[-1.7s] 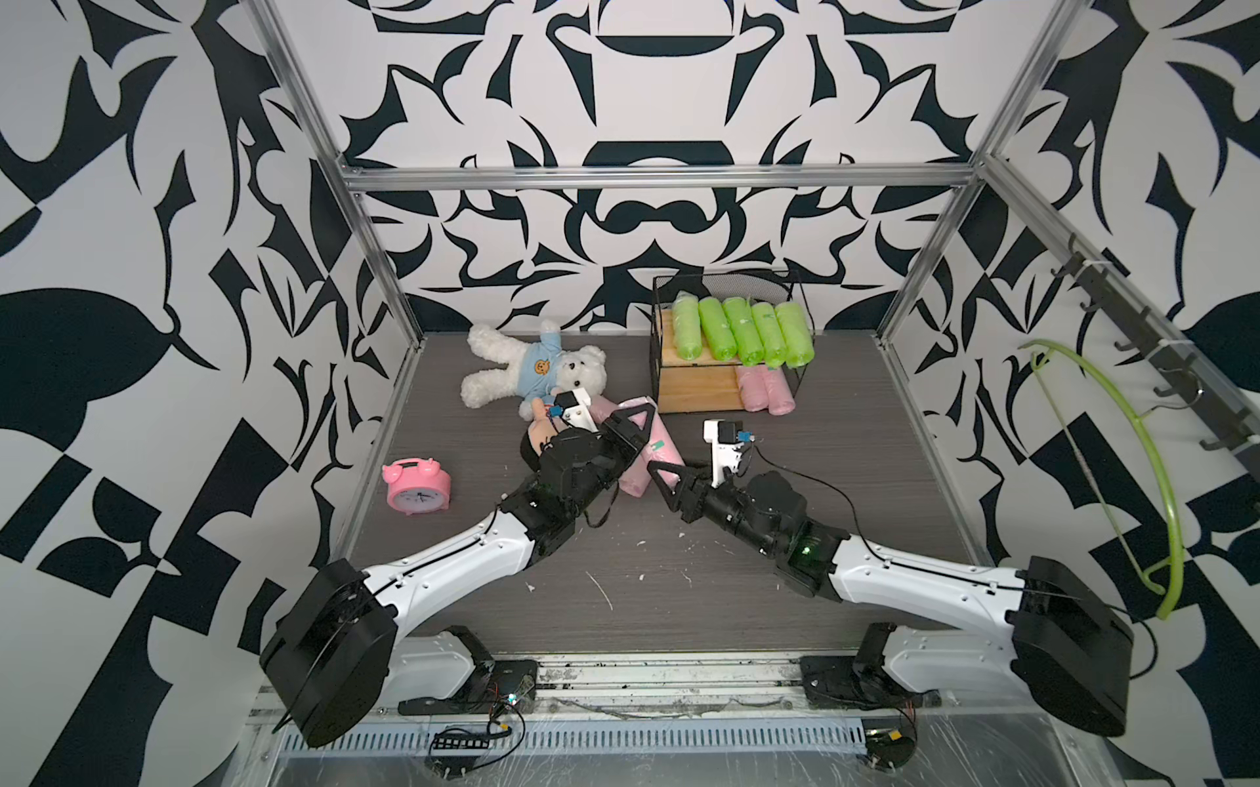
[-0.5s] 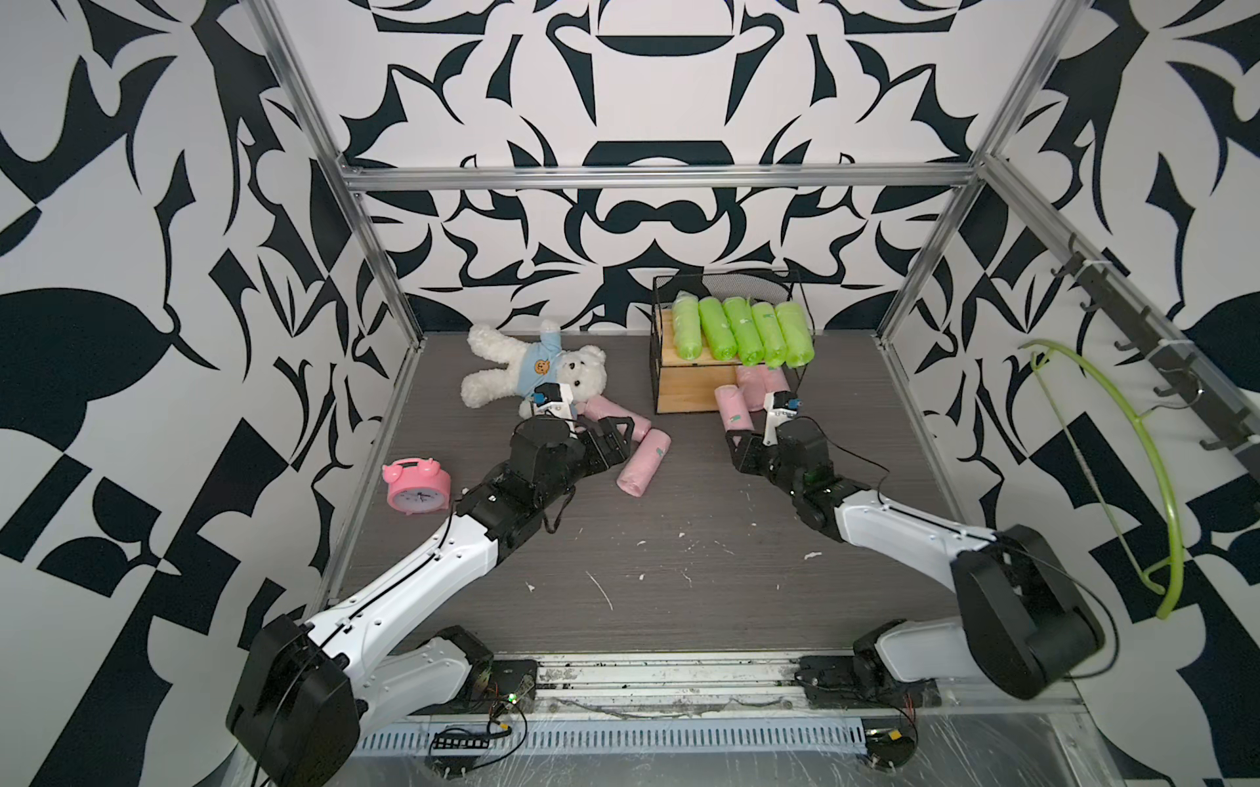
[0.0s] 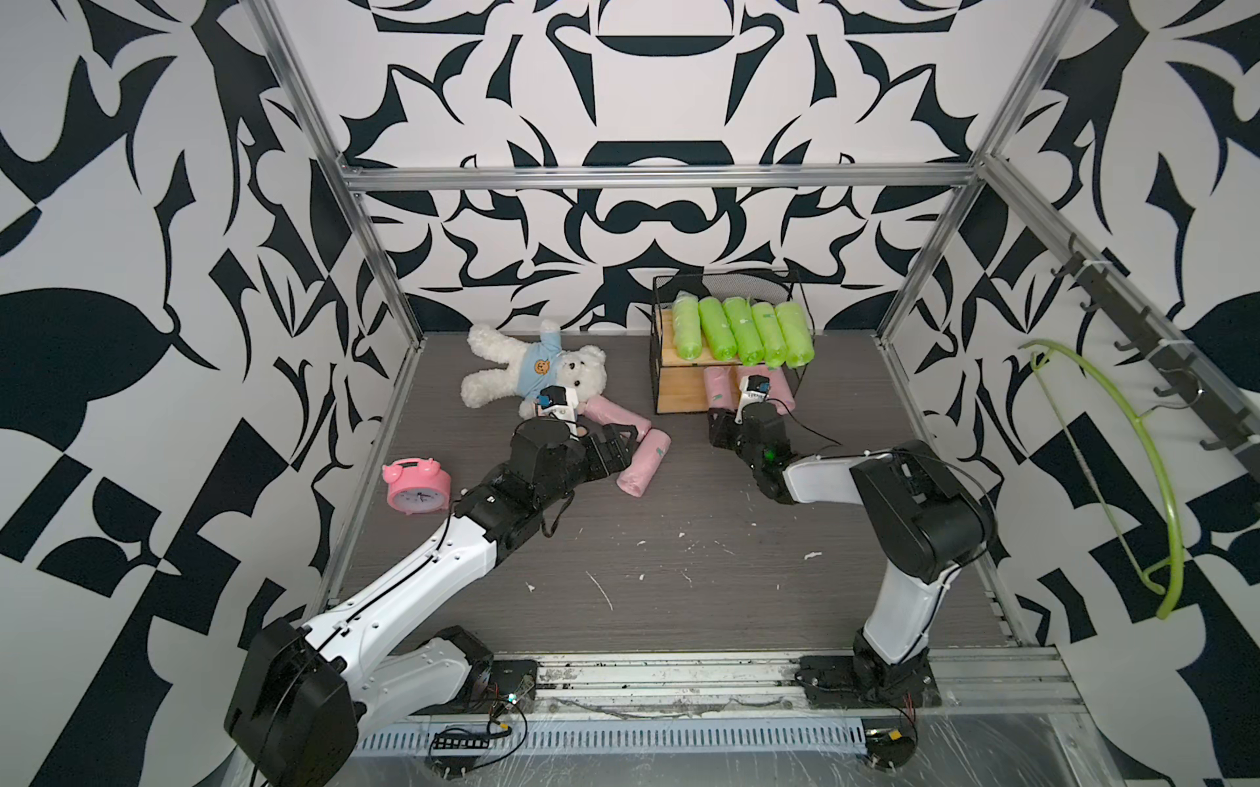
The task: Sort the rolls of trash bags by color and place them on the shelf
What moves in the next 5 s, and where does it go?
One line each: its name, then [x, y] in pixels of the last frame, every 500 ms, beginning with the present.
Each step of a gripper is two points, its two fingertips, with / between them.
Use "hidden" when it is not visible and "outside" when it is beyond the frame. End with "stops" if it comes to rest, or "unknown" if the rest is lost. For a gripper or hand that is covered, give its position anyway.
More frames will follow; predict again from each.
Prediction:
pink trash bag roll: [644, 462] [644, 462] [644, 462] [644, 462] [644, 462] [644, 462] [644, 462] [644, 462] [649, 466] [660, 476] [666, 494]
left gripper: [616, 427]/[638, 429] [619, 428]/[639, 431] [620, 429]/[640, 433] [621, 430]/[641, 434] [623, 432]/[643, 436] [627, 435]/[647, 442] [629, 437]/[650, 445] [633, 450]/[657, 453] [639, 467]/[668, 468] [647, 477]/[678, 483] [658, 483]/[691, 494]
right gripper: [709, 413]/[736, 409] [712, 404]/[740, 402] [715, 397]/[742, 397] [720, 396]/[745, 397] [725, 403]/[750, 404] [724, 418]/[748, 414] [719, 411]/[742, 407] [723, 403]/[747, 399] [734, 418]/[757, 414] [747, 446]/[768, 442] [754, 459]/[776, 455]

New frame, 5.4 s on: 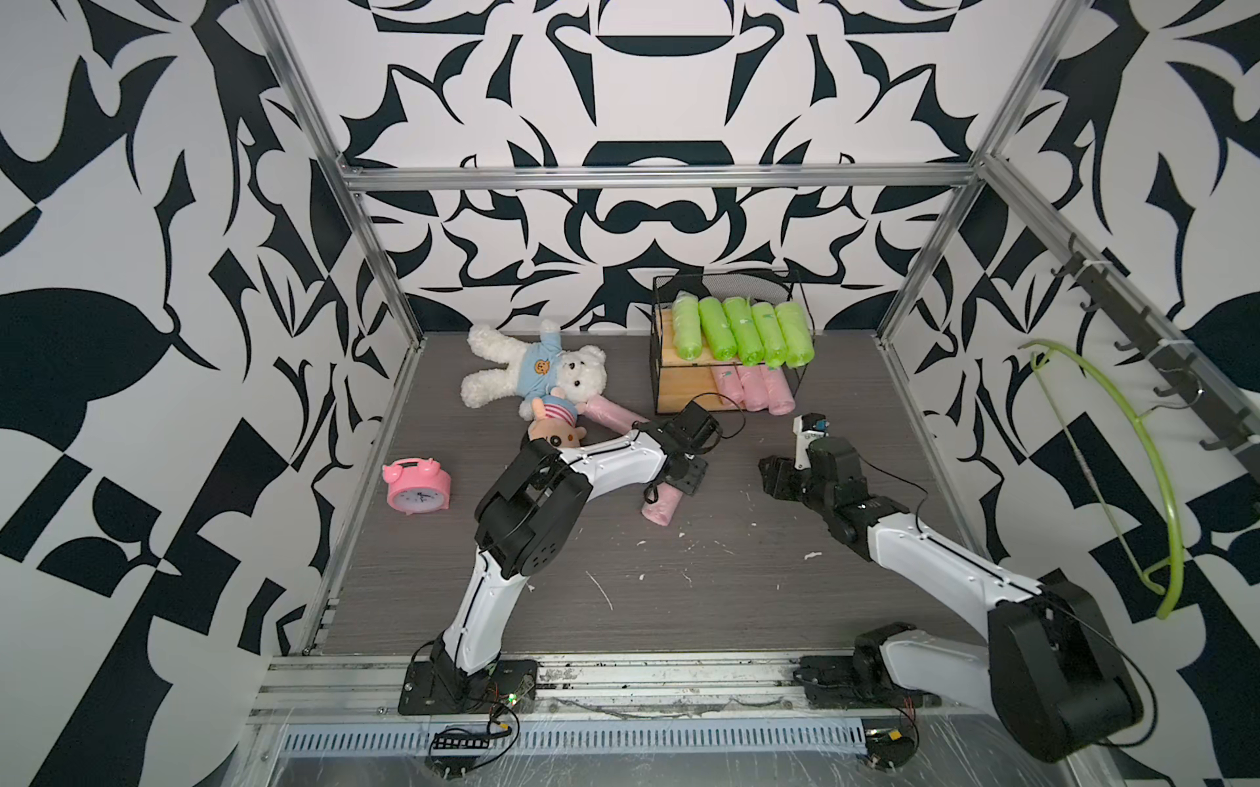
pink trash bag roll: [669, 494] [673, 484] [651, 449] [640, 436] [642, 430] [648, 429] [683, 421] [717, 423] [712, 430] [705, 400] [703, 389]
left gripper: [664, 476]/[695, 488] [661, 466]/[695, 474] [635, 426]/[661, 419] [619, 409]/[639, 399] [613, 408]/[633, 394] [611, 406]/[632, 395] [602, 404]/[633, 411] [603, 413]/[633, 419] [601, 421]/[627, 427] stops
right gripper: [760, 464]/[782, 460] [760, 470]/[785, 470] [701, 473]/[732, 467] [644, 475]/[675, 466] [629, 455]/[662, 452] [635, 452]/[667, 450] [677, 445]/[707, 442] [709, 444]/[738, 441] [705, 450]/[732, 446] [693, 417]/[720, 413] [693, 402]/[719, 401]

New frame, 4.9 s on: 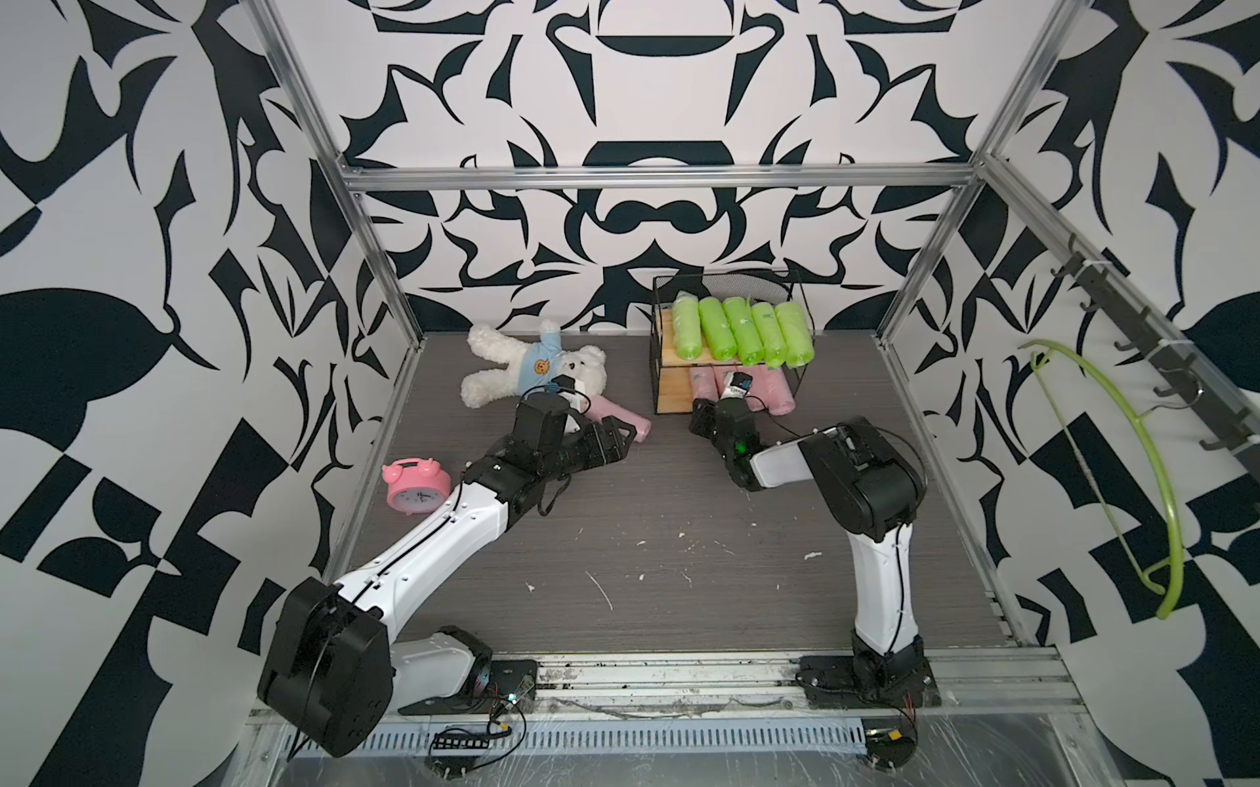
pink trash bag roll: [618, 417] [618, 417] [618, 417] [618, 417] [618, 417] [618, 417] [618, 417] [618, 417] [618, 417] [622, 422] [634, 450]
left gripper: [610, 419]/[636, 429] [612, 418]/[639, 429] [612, 417]/[640, 428] [612, 419]/[640, 429] [612, 421]/[640, 431] [612, 421]/[640, 431] [611, 422]/[636, 432] [610, 426]/[634, 424] [608, 427]/[632, 413] [610, 429]/[632, 410] [615, 446]/[644, 431]
right gripper: [693, 403]/[719, 401] [693, 396]/[719, 397] [695, 395]/[721, 397] [699, 399]/[723, 400] [697, 404]/[723, 402] [689, 399]/[713, 397] [701, 399]/[724, 399] [712, 411]/[736, 411] [719, 428]/[742, 428] [720, 441]/[744, 441] [724, 451]/[748, 451]

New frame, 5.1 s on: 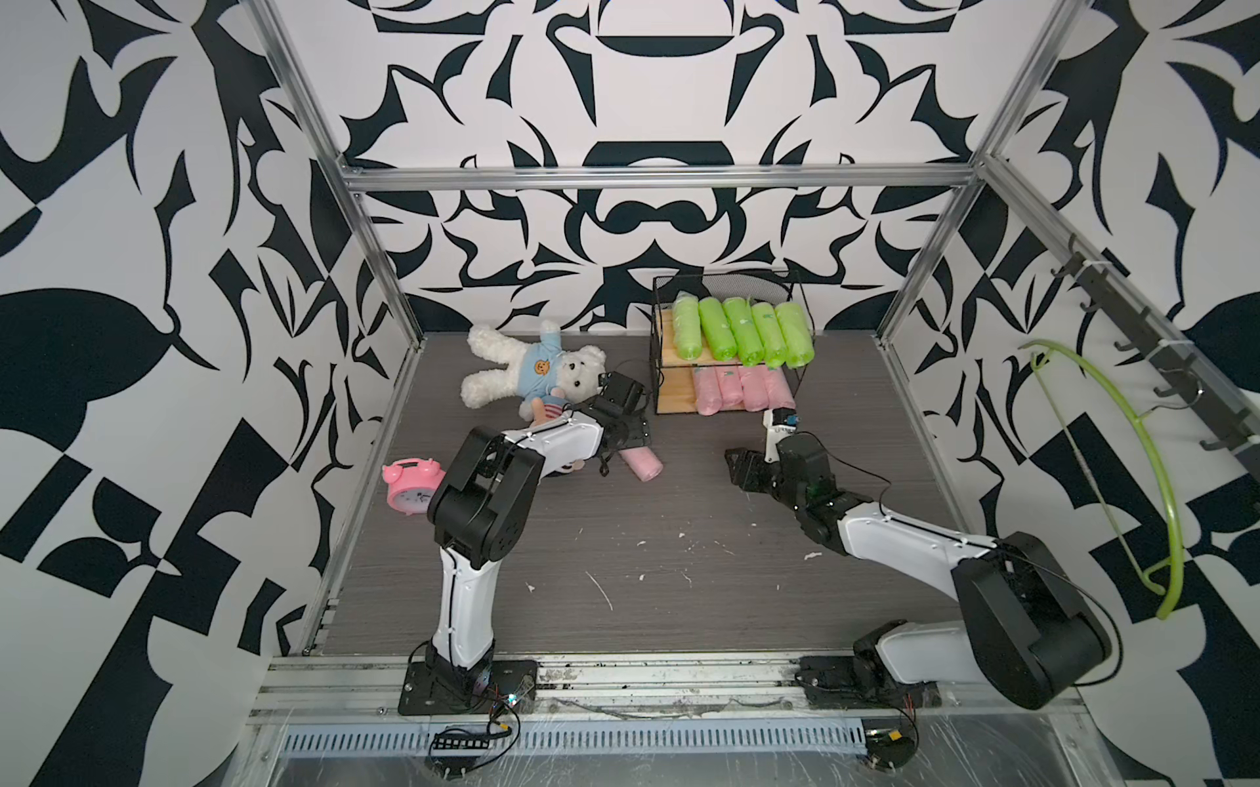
pink trash bag roll: [636, 454] [636, 456] [632, 466] [652, 452] [652, 451] [661, 443] [697, 422] [687, 401] [680, 391] stops
left gripper: [616, 449]/[646, 435] [616, 451]/[646, 437] [612, 460]/[636, 443] [629, 442]/[649, 424] [628, 439]/[648, 421] [630, 424]/[651, 410] [612, 402]/[636, 415] [612, 406]/[635, 415] stops
right gripper: [724, 453]/[748, 453] [719, 460]/[744, 458] [658, 488]/[687, 482] [643, 477]/[676, 471] [645, 471]/[673, 467] [659, 468]/[686, 463] [691, 441]/[718, 437] [679, 422]/[705, 418] [667, 413]/[693, 409] stops

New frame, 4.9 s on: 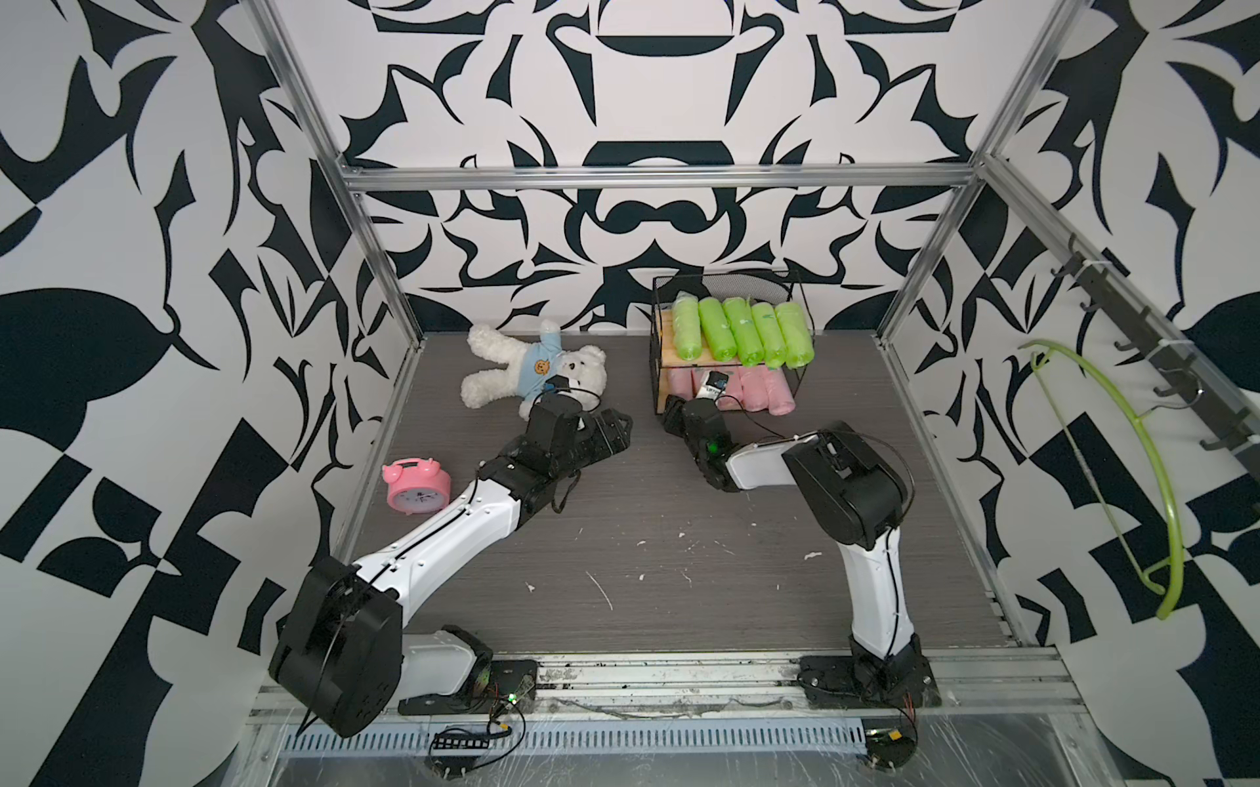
left gripper: [608, 411]/[632, 421] [607, 413]/[630, 421] [605, 411]/[628, 419] [603, 409]/[626, 417] [593, 414]/[615, 420] [578, 420]/[600, 425] [566, 424]/[587, 427] [546, 428]/[564, 429] [511, 424]/[531, 426] [509, 440]/[530, 442] [513, 446]/[535, 448]
right gripper: [665, 401]/[693, 401] [675, 416]/[699, 414] [668, 417]/[692, 413] [667, 406]/[691, 404] [682, 403]/[706, 401] [710, 393]/[735, 394] [743, 392]/[767, 395] [780, 406]/[802, 406] [808, 431]/[830, 431] [800, 455]/[821, 455] [796, 458]/[817, 458]

